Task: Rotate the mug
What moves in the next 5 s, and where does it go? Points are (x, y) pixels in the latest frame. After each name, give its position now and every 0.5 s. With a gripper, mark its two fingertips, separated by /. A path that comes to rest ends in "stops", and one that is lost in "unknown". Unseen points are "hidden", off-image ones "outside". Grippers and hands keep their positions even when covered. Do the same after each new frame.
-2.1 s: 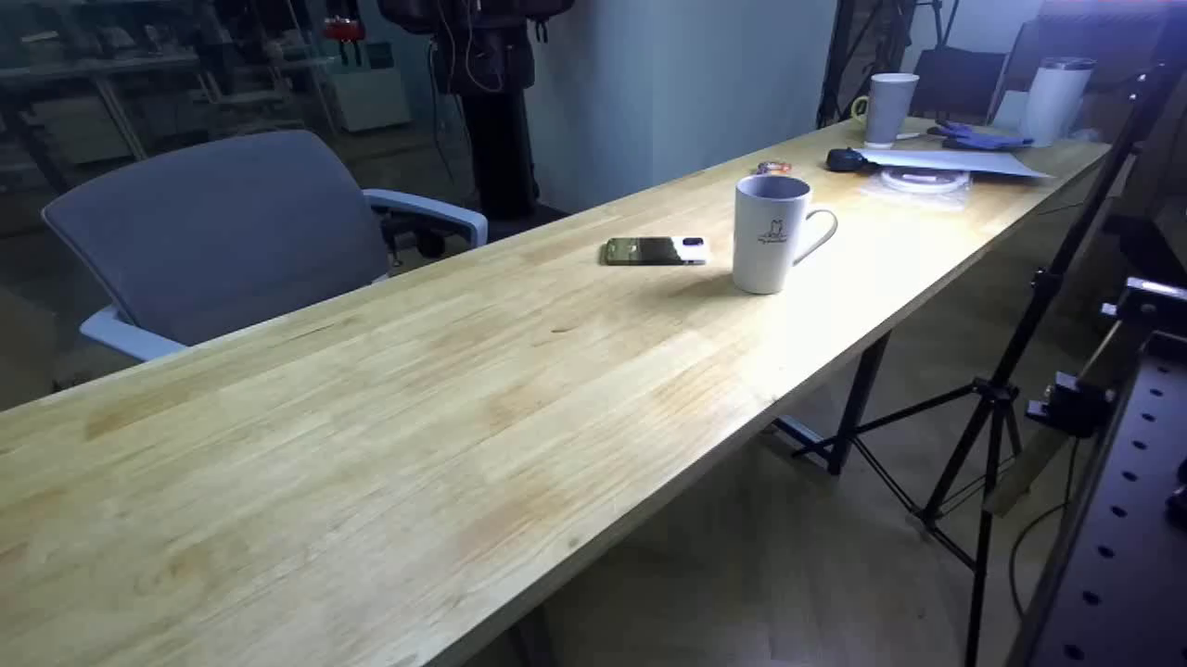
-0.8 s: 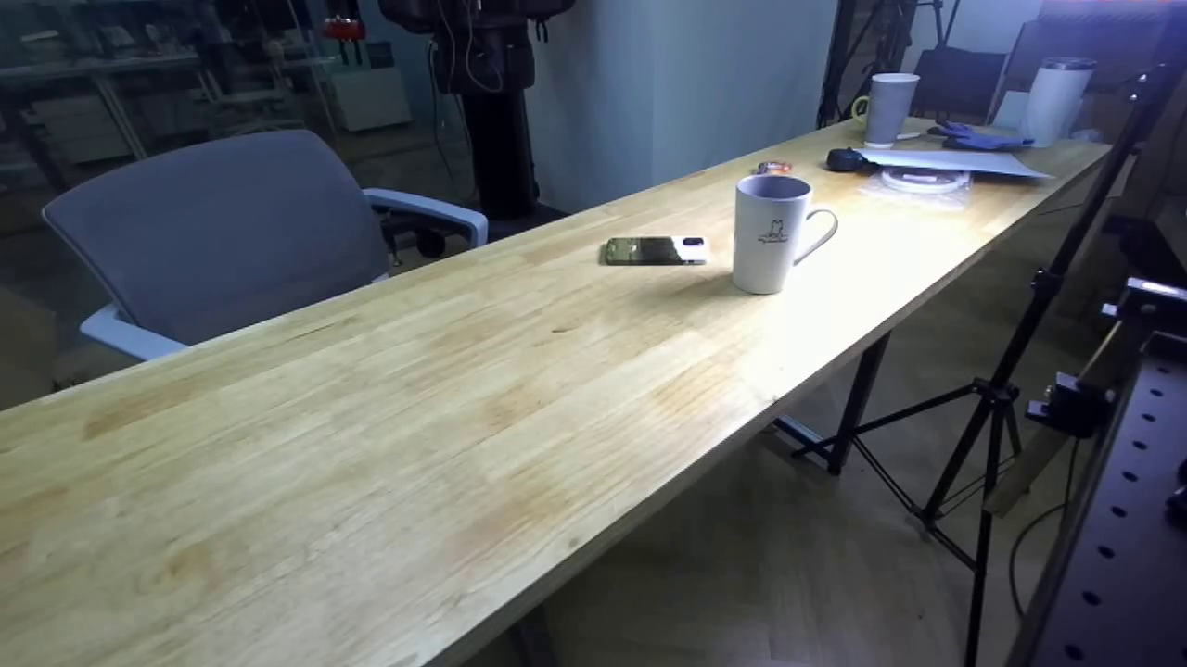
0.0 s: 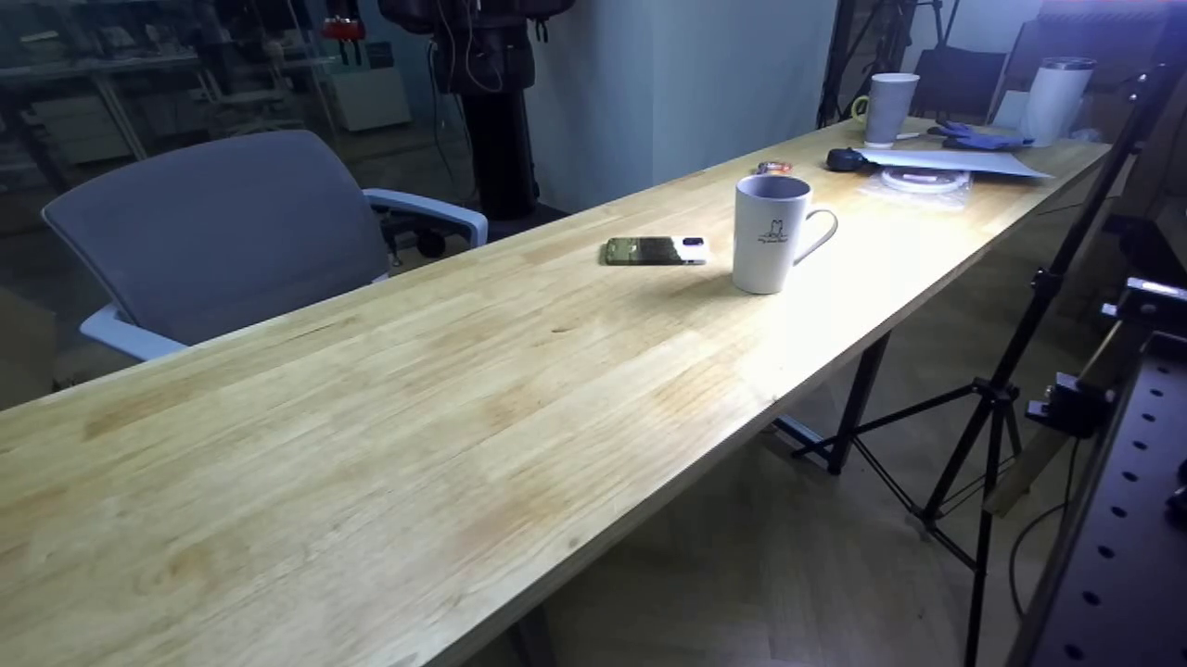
gripper: outside outside outside (793, 6)/(712, 15) (789, 80)/(714, 93) (791, 128)/(719, 143) (788, 154)/(717, 169) (787, 165)/(716, 181) (786, 167)/(715, 183) (770, 197)/(703, 212) (764, 214)/(701, 229)

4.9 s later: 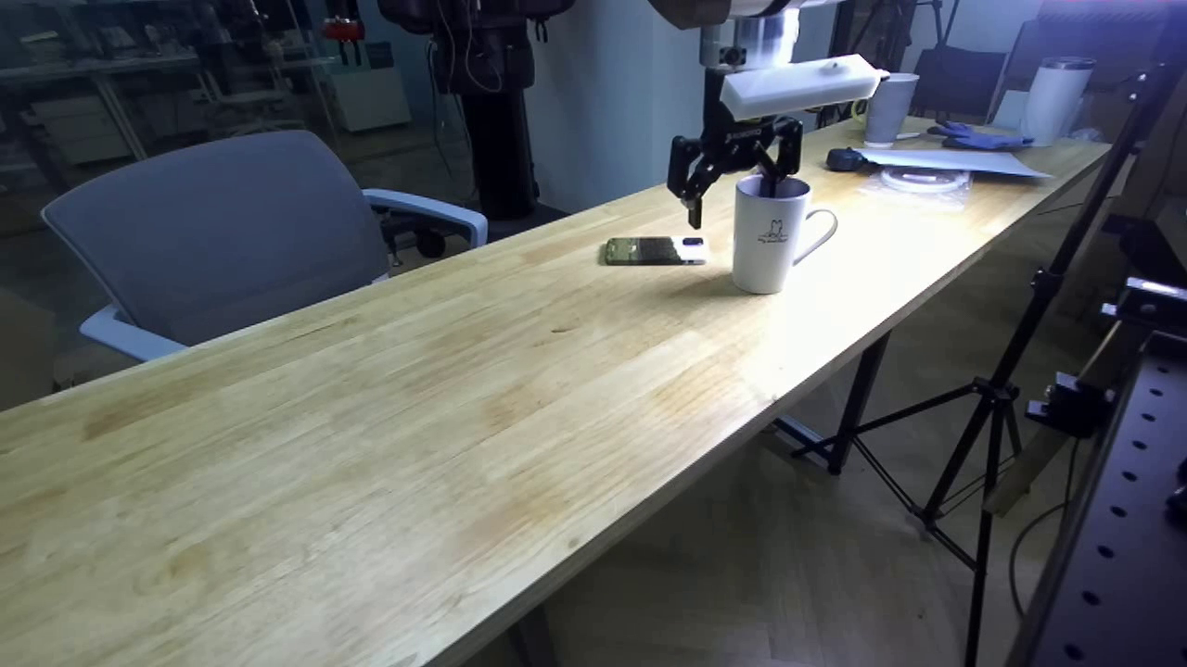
white mug with logo: (773, 233) (773, 233) (767, 232) (758, 230) (749, 228) (755, 222) (748, 221) (737, 224) (726, 227) (714, 229) (706, 230)
gripper: (764, 210)/(700, 225) (755, 232)/(715, 241) (743, 241)/(736, 242) (738, 235)/(732, 236) (728, 238)/(724, 240) (751, 237)/(749, 240) (754, 234)/(755, 237) (753, 233)/(756, 235) (747, 233)/(751, 234) (736, 239)/(739, 241) (717, 246)/(720, 249)

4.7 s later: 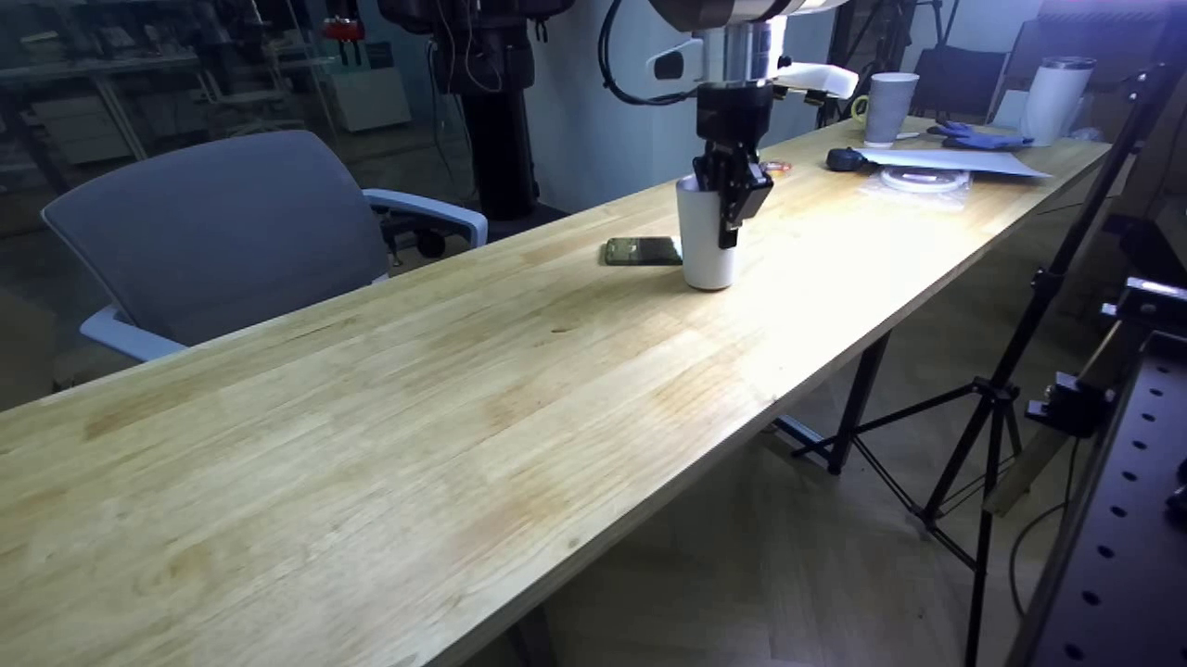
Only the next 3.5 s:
gripper: (726, 244)/(729, 246) (714, 246)/(717, 249) (710, 240)/(721, 253) (708, 207)/(717, 239) (713, 188)/(705, 229) (720, 172)/(700, 212) (709, 101)/(673, 136) (708, 64)/(650, 79)

